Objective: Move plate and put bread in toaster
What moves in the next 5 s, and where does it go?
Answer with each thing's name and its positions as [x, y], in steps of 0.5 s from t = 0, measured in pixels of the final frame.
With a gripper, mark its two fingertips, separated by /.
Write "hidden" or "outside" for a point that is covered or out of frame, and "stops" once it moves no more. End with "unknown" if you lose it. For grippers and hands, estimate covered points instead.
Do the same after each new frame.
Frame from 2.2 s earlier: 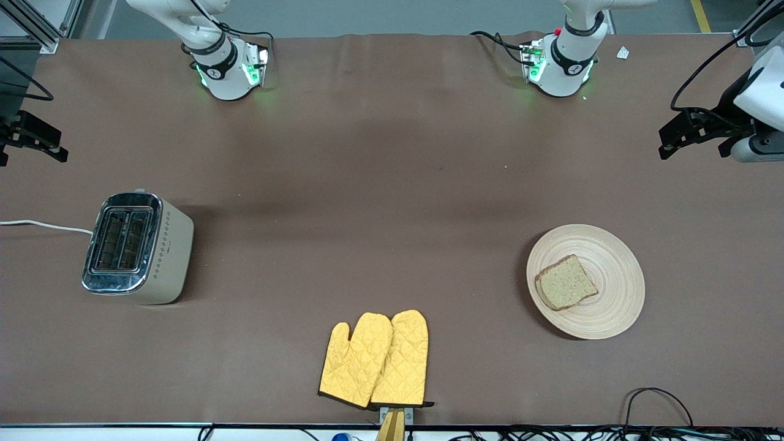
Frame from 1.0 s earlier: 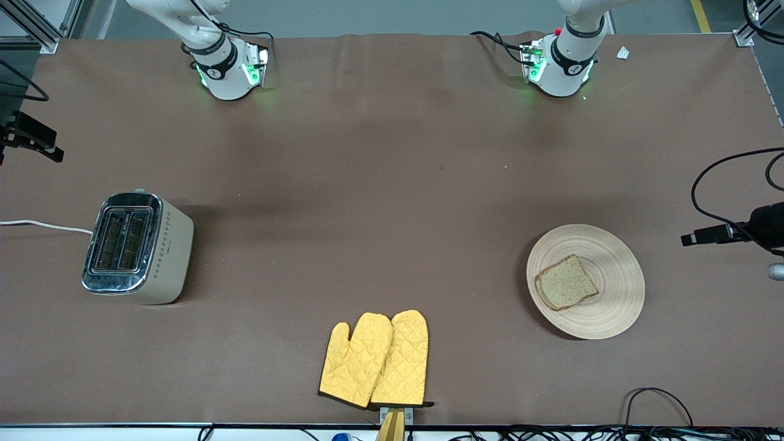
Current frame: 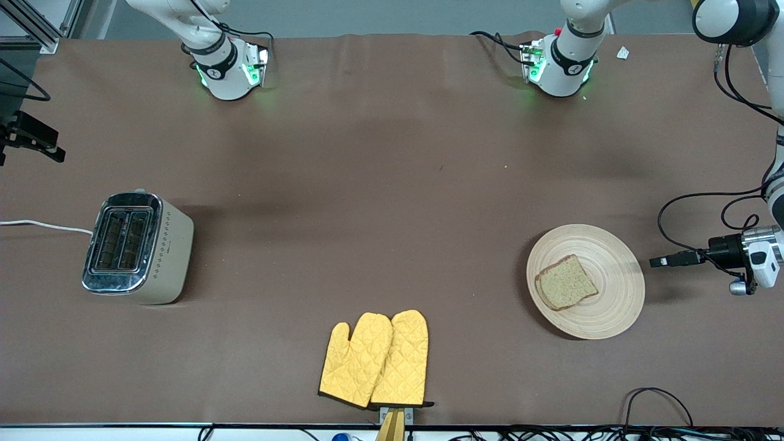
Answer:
round wooden plate: [586, 282] [586, 282] [586, 282] [585, 282] [583, 283] [582, 283] [560, 287] [519, 268] [459, 248] [412, 236] [403, 237]
slice of bread: [566, 283] [566, 283] [566, 283] [565, 283] [564, 284] [562, 284] [540, 289] [497, 268] [438, 246] [393, 234] [385, 236]
robot's left gripper: [652, 264]/[659, 262] [643, 268]/[647, 266] [635, 273]/[639, 271] [631, 273]/[634, 271] [624, 273]/[627, 271] [620, 274]/[621, 274] [601, 276]/[601, 276] [563, 265]/[564, 266] [491, 245]/[492, 246] [452, 237]/[453, 238] [444, 237]/[445, 238]
robot's right gripper: [6, 161]/[62, 158] [6, 161]/[62, 158] [6, 161]/[62, 158] [7, 161]/[62, 158] [7, 161]/[63, 158] [11, 162]/[66, 158] [11, 162]/[67, 158] [11, 162]/[67, 158] [11, 162]/[67, 158] [47, 198]/[95, 193] [129, 235]/[167, 234]

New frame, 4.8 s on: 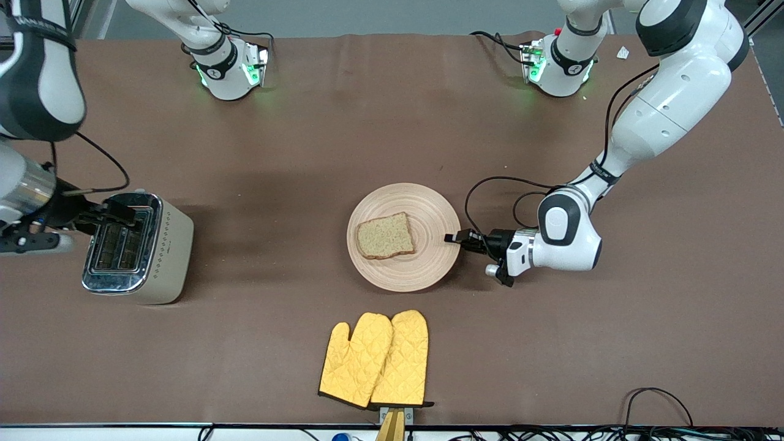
slice of bread: [385, 235] [385, 236] [385, 236] [385, 236] [385, 236] [385, 236] [385, 236] [385, 236] [385, 236] [377, 236] [319, 241]
robot's left gripper: [445, 237]/[446, 238] [444, 238]/[446, 240] [500, 257]/[511, 264] [577, 255]/[587, 263] [635, 231]/[650, 235] [662, 199]/[693, 199] [651, 172]/[701, 175] [661, 162]/[718, 161] [666, 138]/[724, 138] stops
robot's right gripper: [98, 231]/[138, 228] [187, 237]/[224, 237] [268, 238]/[302, 242] [299, 233]/[331, 237] [325, 232]/[356, 238] [343, 233]/[370, 239] [351, 233]/[368, 236] [353, 234]/[366, 237] [358, 235]/[361, 236] [355, 236]/[356, 236] [302, 225]/[303, 225]

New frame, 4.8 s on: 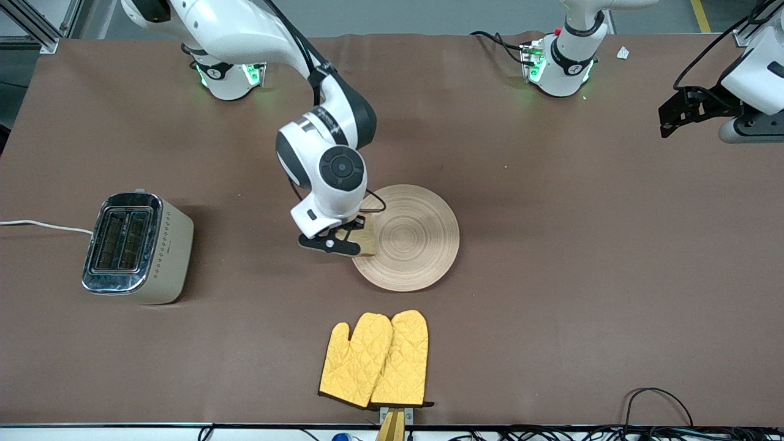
slice of bread: [355, 236] [261, 247] [173, 256] [101, 265] [104, 252] [120, 238] [120, 238] [119, 238] [119, 238] stops
robot's right gripper: [333, 228]/[334, 228] [242, 230]/[243, 230] [143, 230]/[144, 231] [64, 246]/[65, 247] [54, 229]/[55, 230] [86, 219]/[87, 219] [85, 217]/[86, 218] [88, 216]/[90, 216] [93, 218]/[94, 218] [111, 227]/[112, 227] [110, 237]/[111, 238]

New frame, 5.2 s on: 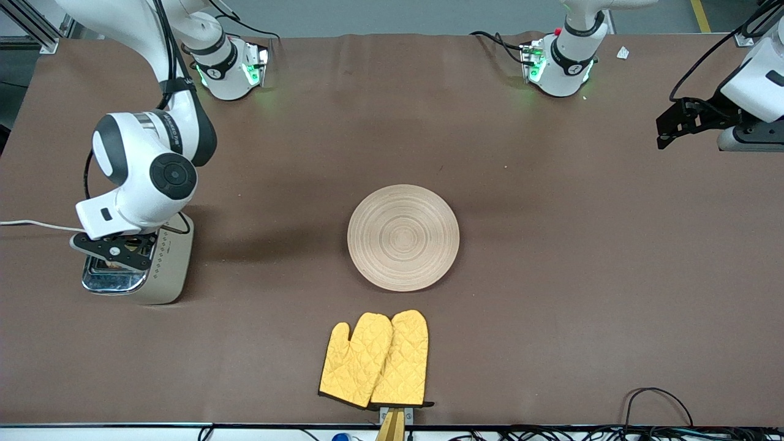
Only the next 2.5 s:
robot's right gripper: [107, 240]/[108, 240] [105, 246]/[106, 247] [119, 242]/[120, 243] [97, 237]/[120, 245] [54, 228]/[98, 248] [5, 182]/[51, 194]

